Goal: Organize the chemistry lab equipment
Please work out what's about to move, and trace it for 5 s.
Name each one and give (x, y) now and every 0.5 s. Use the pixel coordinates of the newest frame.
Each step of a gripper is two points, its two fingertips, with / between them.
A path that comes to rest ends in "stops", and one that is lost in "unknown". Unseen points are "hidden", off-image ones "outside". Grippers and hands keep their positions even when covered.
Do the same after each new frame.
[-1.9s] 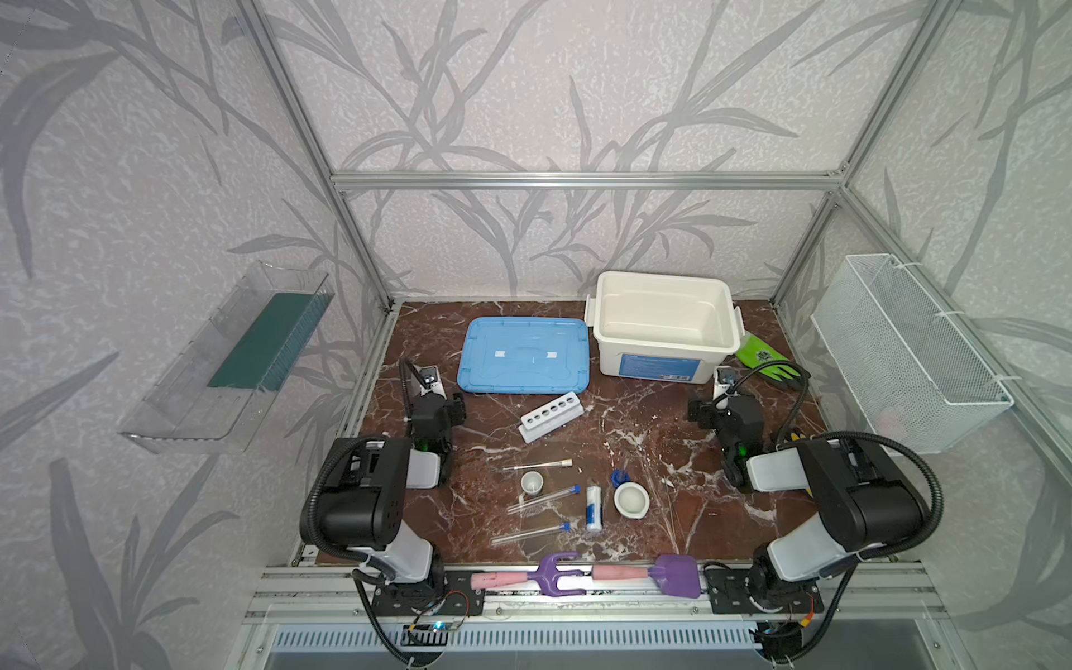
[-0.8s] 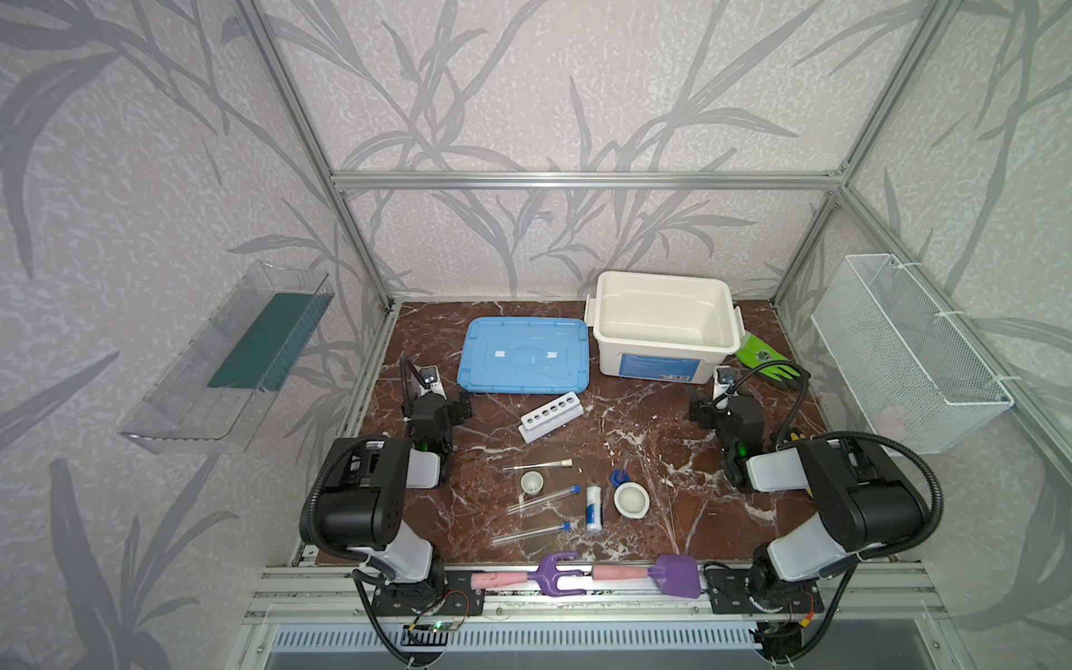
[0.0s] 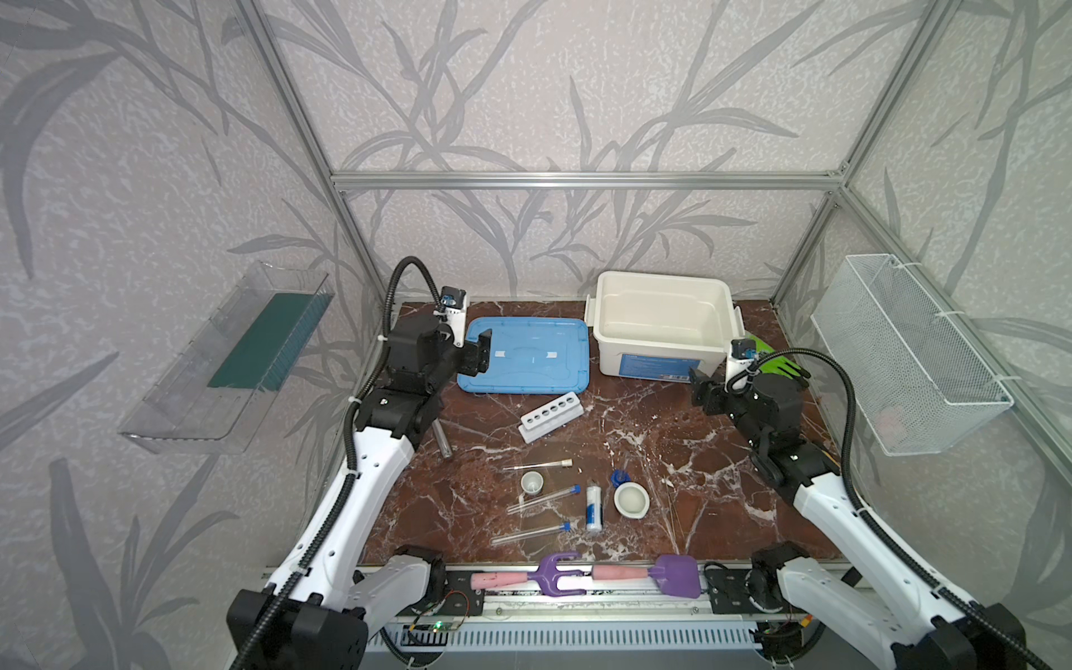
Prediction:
test tube with cork stopper: (538, 464) (538, 464) (538, 464) (538, 464) (538, 464) (538, 463) (538, 456) (541, 446) (554, 412) (566, 399) (575, 402)
robot's left gripper: (450, 324)/(488, 333) (487, 427)/(507, 445) (499, 449)/(515, 473) (505, 455)/(515, 473) (508, 460)/(514, 473) (512, 462)/(518, 474) (517, 463)/(519, 468) (521, 458)/(523, 462) (538, 426)/(541, 430) (561, 417)/(564, 420) (570, 422)/(572, 426)
robot's right gripper: (689, 369)/(725, 364) (668, 384)/(699, 376) (663, 387)/(693, 379) (663, 389)/(691, 381) (661, 390)/(689, 383) (660, 390)/(688, 383) (659, 391)/(686, 384) (656, 392)/(682, 385) (645, 386)/(669, 378) (604, 389)/(620, 373) (583, 392)/(594, 379)

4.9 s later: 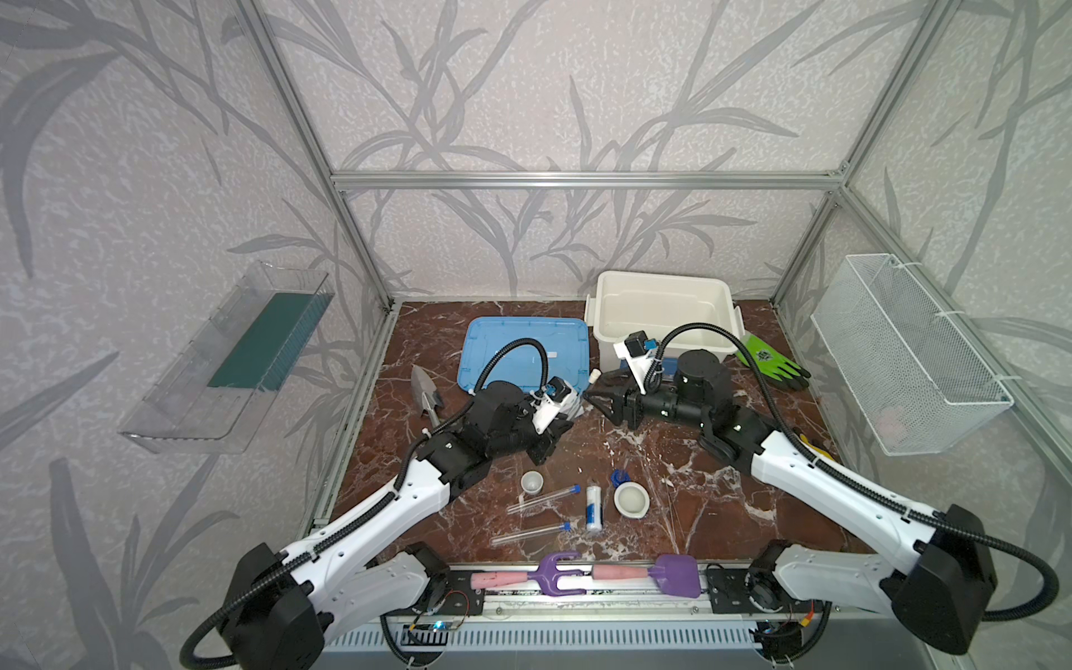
robot's left gripper: (569, 422)/(572, 425) (570, 422)/(573, 426) (564, 415)/(577, 432) (527, 387)/(565, 418) (482, 398)/(527, 418) (476, 404)/(522, 424) (477, 407)/(522, 427) (478, 407)/(523, 428) (479, 408)/(524, 429) (482, 410)/(525, 432) (487, 412)/(529, 436)
robot's right gripper: (583, 395)/(596, 380) (584, 380)/(590, 373) (585, 380)/(588, 376) (583, 368)/(588, 364) (559, 361)/(564, 357) (560, 355)/(565, 351) (565, 363)/(570, 360) (567, 366)/(572, 363) (571, 375)/(577, 372) (572, 378)/(578, 375) (568, 385)/(585, 375)

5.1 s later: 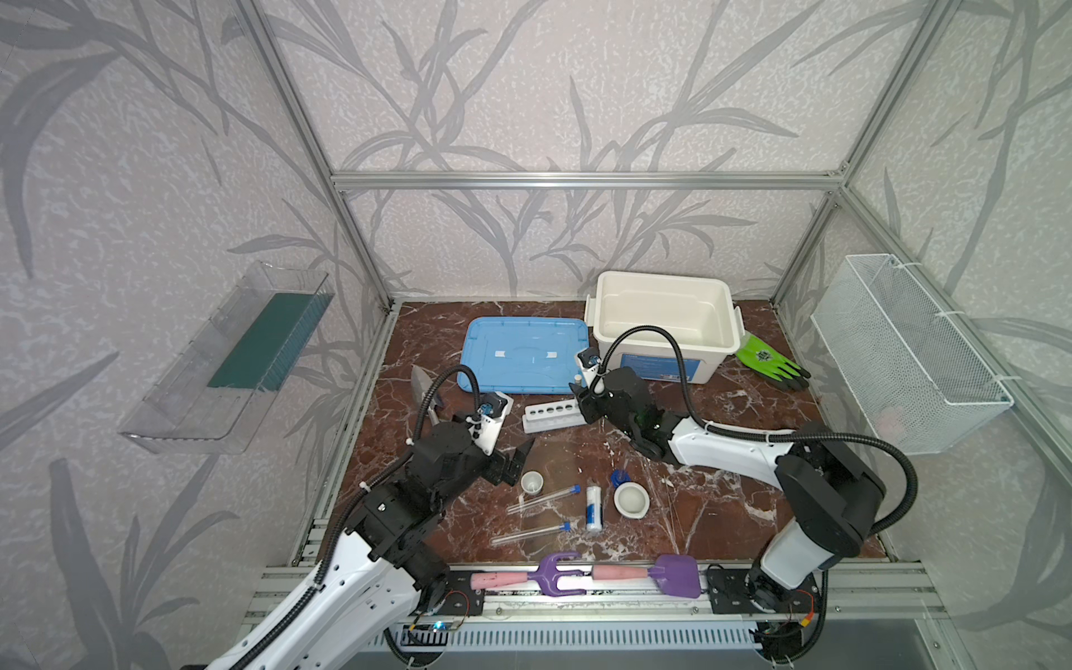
blue-capped test tube: (544, 499) (544, 499) (544, 499) (544, 499) (544, 499) (544, 499) (544, 497) (557, 482) (567, 454) (569, 435) (569, 427)
robot's left gripper: (492, 414)/(533, 440) (515, 435)/(546, 469) (536, 460)/(556, 497) (548, 469)/(560, 504) (550, 482)/(557, 508) (551, 489)/(555, 506) (552, 493)/(554, 500) (561, 485)/(562, 490) (575, 446)/(578, 451) (574, 420)/(577, 424) (581, 421)/(584, 425)
robot's right gripper: (570, 385)/(586, 374) (594, 357)/(614, 344) (641, 379)/(661, 368) (653, 384)/(672, 375) (654, 385)/(672, 377) (656, 385)/(674, 377) (660, 384)/(678, 377) (662, 384)/(680, 377) (646, 381)/(664, 372) (617, 407)/(628, 390) (586, 414)/(594, 398)

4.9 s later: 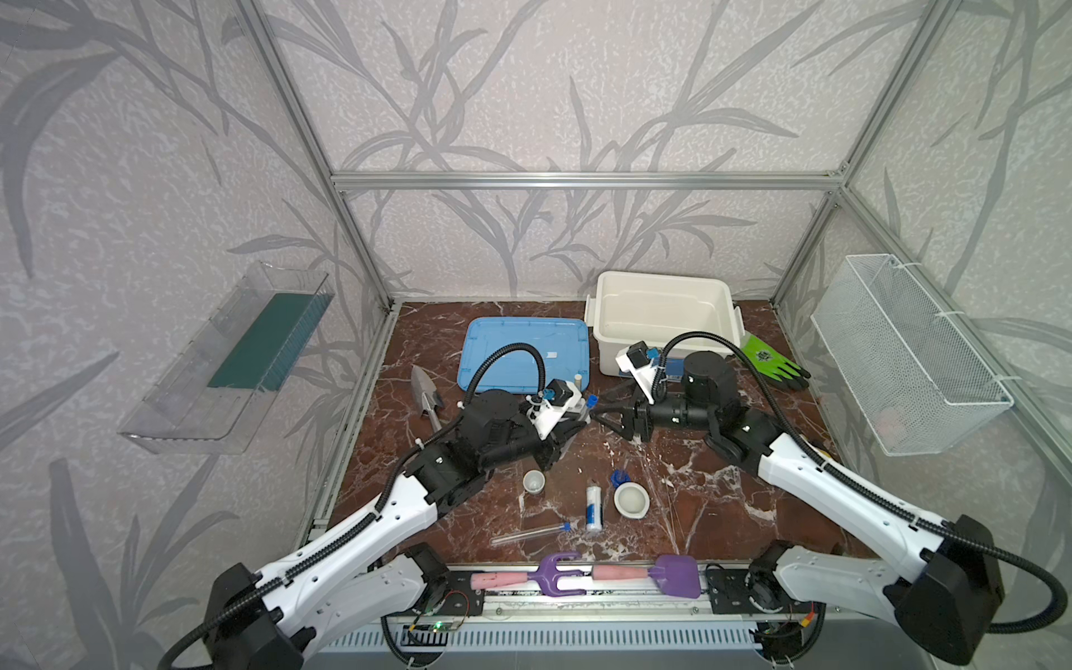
blue-capped test tube: (569, 427) (569, 427) (571, 424) (571, 424) (571, 424) (564, 423) (558, 419) (558, 403) (559, 396) stops
robot's left gripper: (581, 419)/(584, 424) (582, 422)/(585, 426) (579, 412)/(590, 426) (583, 413)/(590, 422) (581, 410)/(588, 419) (583, 412)/(587, 417) (561, 404)/(566, 407) (561, 378)/(565, 381) stops
robot's right gripper: (590, 415)/(598, 398) (583, 410)/(585, 405) (581, 405)/(584, 399) (580, 407)/(582, 402) (577, 409)/(580, 403) (578, 408)/(580, 402) (590, 400)/(602, 382) (599, 395)/(613, 377) stops

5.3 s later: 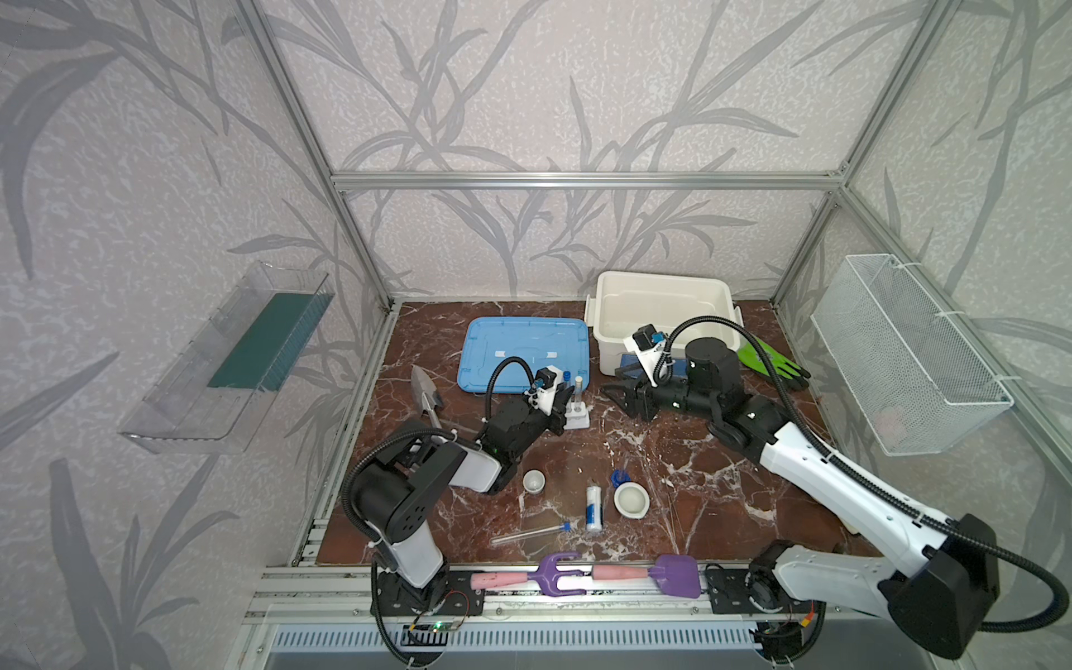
robot's left gripper: (569, 386)/(573, 389) (571, 390)/(575, 393) (569, 389)/(577, 394) (568, 388)/(577, 394) (563, 387)/(571, 394) (540, 395)/(549, 401) (539, 443)/(547, 452) (541, 500)/(545, 511) (538, 520)/(539, 531) stops
robot's right gripper: (601, 387)/(615, 373) (601, 385)/(616, 371) (602, 384)/(616, 370) (602, 384)/(617, 370) (602, 385)/(616, 371) (605, 396)/(619, 382) (611, 414)/(625, 401) (613, 413)/(627, 400) stops

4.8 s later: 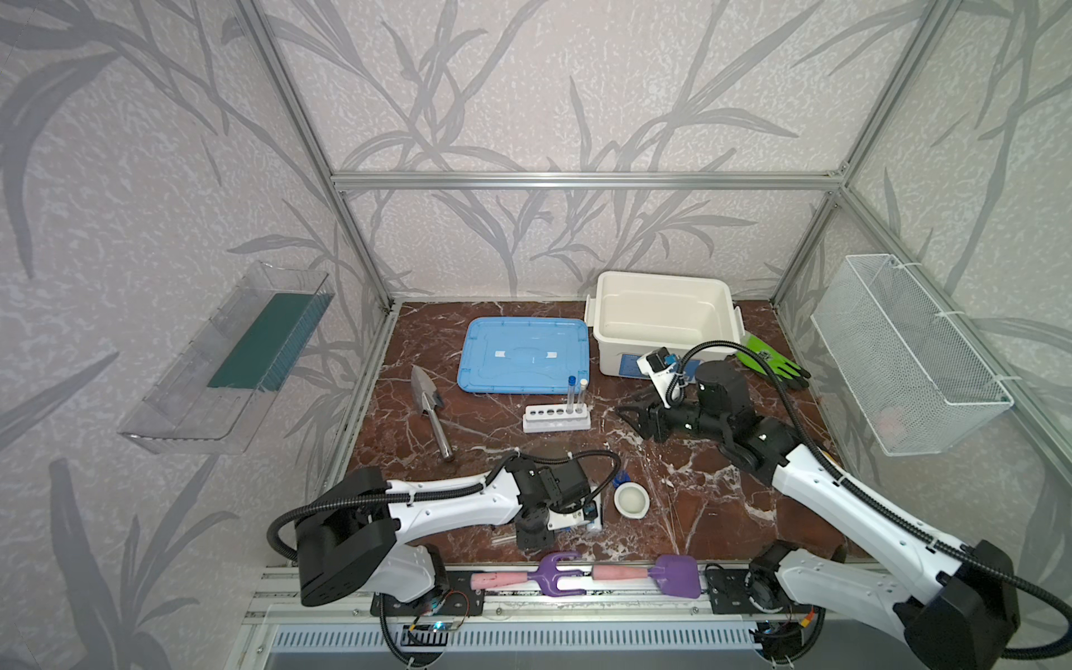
blue-capped test tube: (531, 534) (531, 533) (532, 527) (542, 475) (562, 430) (573, 426) (576, 425) (575, 427) (571, 426) (561, 422) (551, 411)
robot's left gripper: (536, 525)/(537, 536) (534, 527)/(535, 540) (537, 524)/(537, 529) (550, 454)/(552, 459) (567, 421)/(571, 424) (576, 419)/(580, 422) (579, 419)/(583, 422) (576, 414)/(584, 423) (578, 409)/(584, 415) (573, 406)/(578, 410) (557, 396)/(562, 399)
robot's right gripper: (616, 409)/(631, 396) (619, 408)/(634, 395) (620, 406)/(636, 394) (622, 397)/(639, 384) (609, 402)/(620, 385) (578, 410)/(586, 394) (572, 406)/(576, 397) (574, 403)/(576, 398) (573, 401)/(575, 396) (571, 405)/(577, 394) (577, 402)/(585, 387)

